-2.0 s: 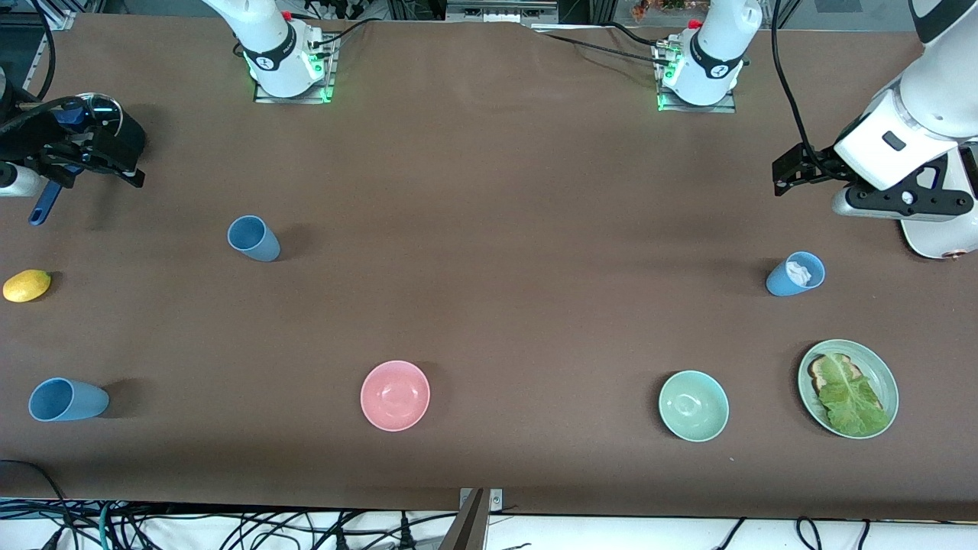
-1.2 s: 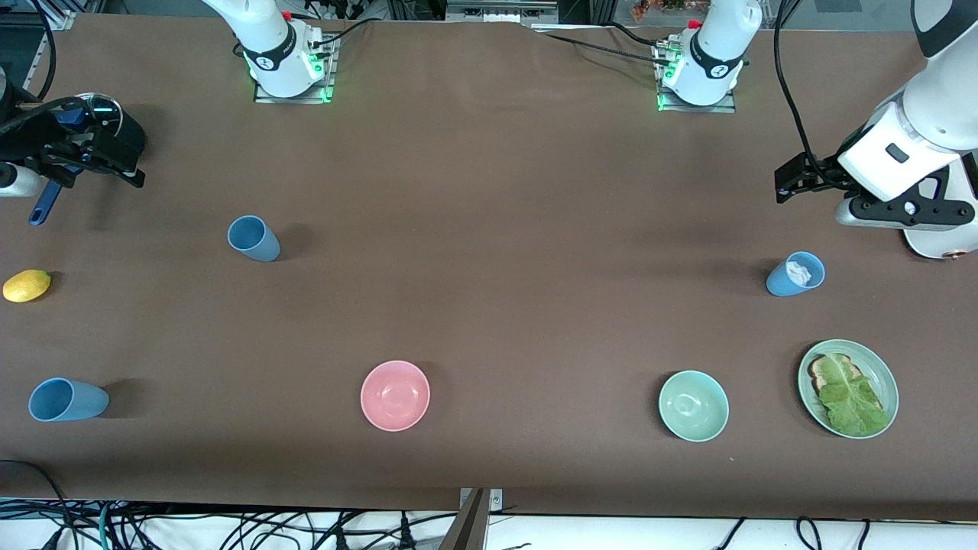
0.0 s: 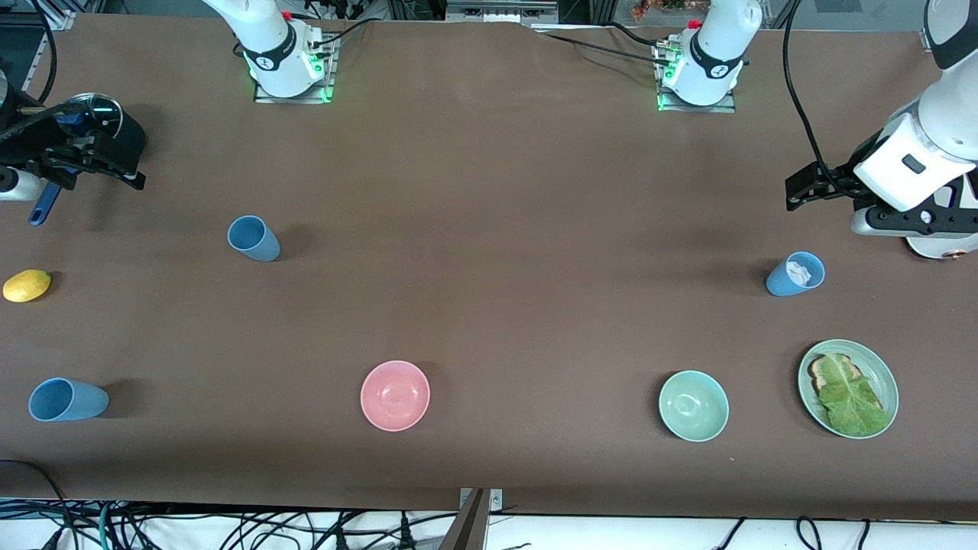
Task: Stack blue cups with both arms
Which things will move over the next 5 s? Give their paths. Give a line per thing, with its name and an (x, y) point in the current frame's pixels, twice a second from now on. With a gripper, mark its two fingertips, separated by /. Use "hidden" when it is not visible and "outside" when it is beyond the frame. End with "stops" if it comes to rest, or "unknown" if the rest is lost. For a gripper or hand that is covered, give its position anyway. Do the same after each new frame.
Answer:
robot's left gripper: (791, 204)/(853, 206) (799, 205)/(862, 207) (798, 204)/(861, 205) (798, 203)/(861, 205) (816, 205)/(879, 209) (852, 205)/(915, 211) (903, 199)/(965, 207) (881, 222)/(935, 230) (850, 243)/(901, 251) (830, 253)/(878, 260) (816, 264)/(862, 271)

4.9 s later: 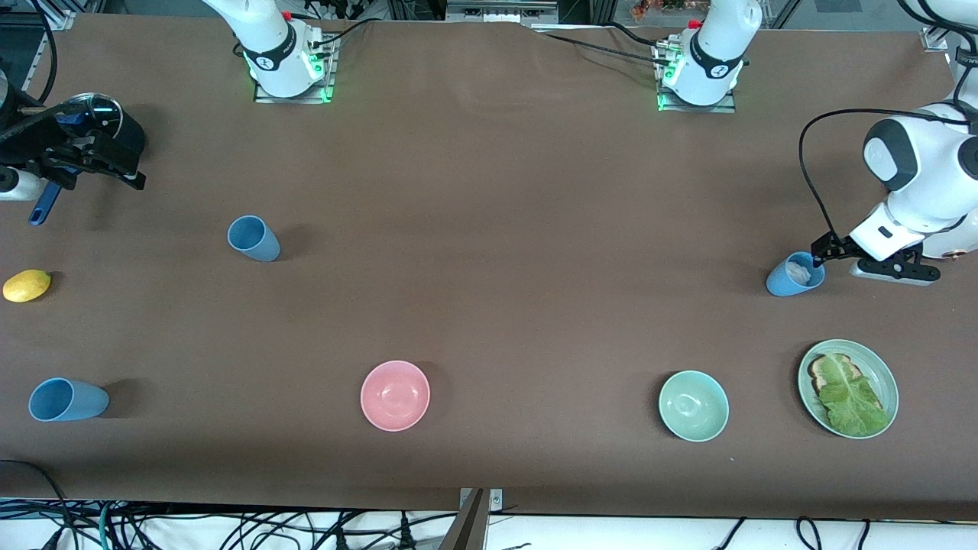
blue cup with crumpled paper: (795, 275) (795, 275) (795, 275) (795, 275) (797, 274) (793, 268) (768, 253) (737, 237) (705, 221) (604, 212) (528, 211)
robot's left gripper: (818, 264)/(864, 270) (807, 269)/(852, 275) (800, 273)/(843, 278) (806, 277)/(825, 279) (815, 279)/(818, 279) (808, 275)/(811, 275) (823, 260)/(826, 260) (803, 236)/(806, 236) (720, 221)/(723, 220) (614, 206)/(618, 205) (539, 203)/(541, 201)

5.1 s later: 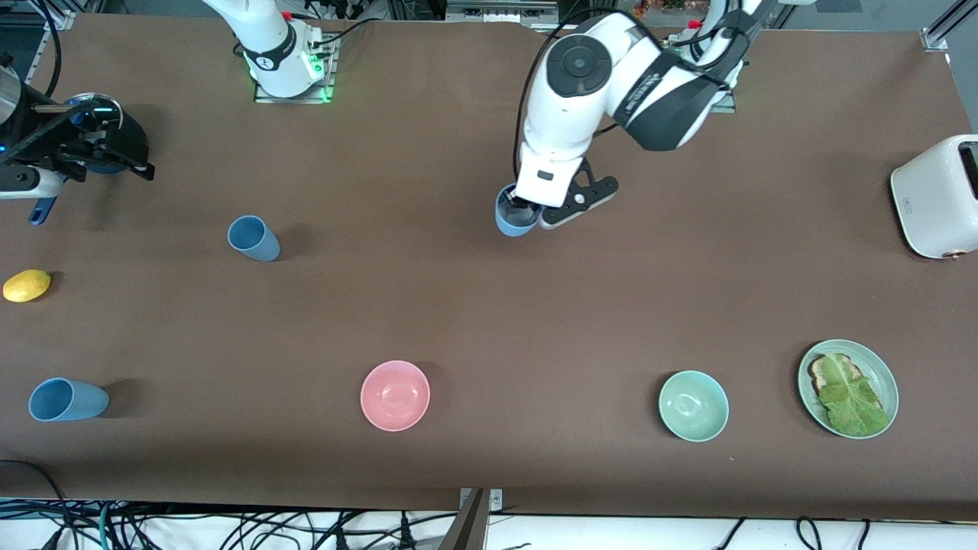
blue cup with crumpled paper: (516, 211) (494, 227) (485, 239) (484, 251) stops
robot's left gripper: (531, 205)/(534, 203) (508, 219)/(511, 217) (501, 233)/(503, 231) (498, 246)/(500, 245) (495, 251)/(497, 249) (492, 249)/(494, 247) (487, 253)/(500, 243) (479, 259)/(505, 242) (475, 255)/(511, 236) (497, 236)/(541, 219) (549, 209)/(603, 198)
robot's right gripper: (89, 176)/(151, 174) (91, 175)/(153, 172) (103, 189)/(163, 185) (105, 190)/(165, 185) (111, 195)/(170, 188) (123, 197)/(180, 190) (149, 212)/(201, 205) (158, 223)/(206, 220) (177, 227)/(221, 225) (189, 237)/(231, 235) (197, 237)/(236, 235)

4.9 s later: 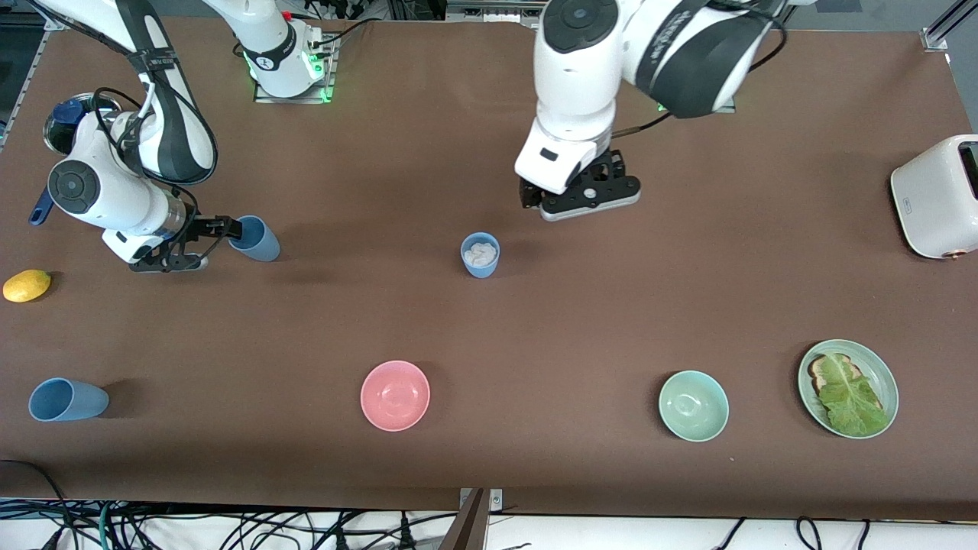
empty blue cup: (254, 238) (254, 238) (254, 239) (255, 243) (257, 243) (257, 243) (279, 242) (302, 242) (336, 240) (395, 235) (454, 229)
robot's left gripper: (542, 211)/(596, 199) (624, 196)/(686, 193) (746, 206)/(817, 208) (844, 206)/(922, 212) (876, 205)/(952, 214) (872, 193)/(947, 201) (873, 185)/(948, 192) (874, 184)/(948, 188) (867, 182)/(939, 186) stops
robot's right gripper: (196, 237)/(236, 235) (205, 236)/(239, 236) (216, 238)/(234, 238) (226, 239)/(229, 239) (227, 240)/(236, 240) (232, 240)/(234, 240) (223, 247)/(225, 247) (234, 247)/(237, 247) (317, 234)/(320, 234) (399, 226)/(402, 227) (443, 220)/(446, 220)

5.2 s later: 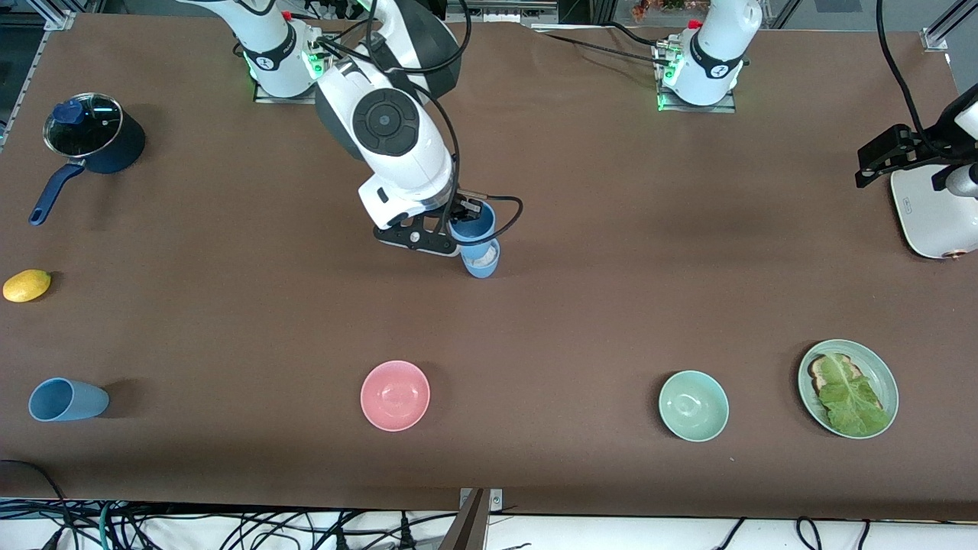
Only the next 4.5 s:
empty blue cup: (472, 228) (487, 226) (485, 231) (483, 233) (481, 235) (481, 246) stops
robot's left gripper: (861, 180)/(932, 183) (858, 179)/(930, 183) (861, 170)/(933, 174) (857, 166)/(929, 169) stops
robot's right gripper: (449, 219)/(452, 219) (467, 216)/(469, 217) (464, 221)/(466, 222) (462, 222)/(464, 223) (460, 225)/(463, 226) (451, 225)/(469, 229) (397, 221)/(443, 233) (268, 198)/(322, 201) (153, 179)/(210, 177) (119, 177)/(179, 177)

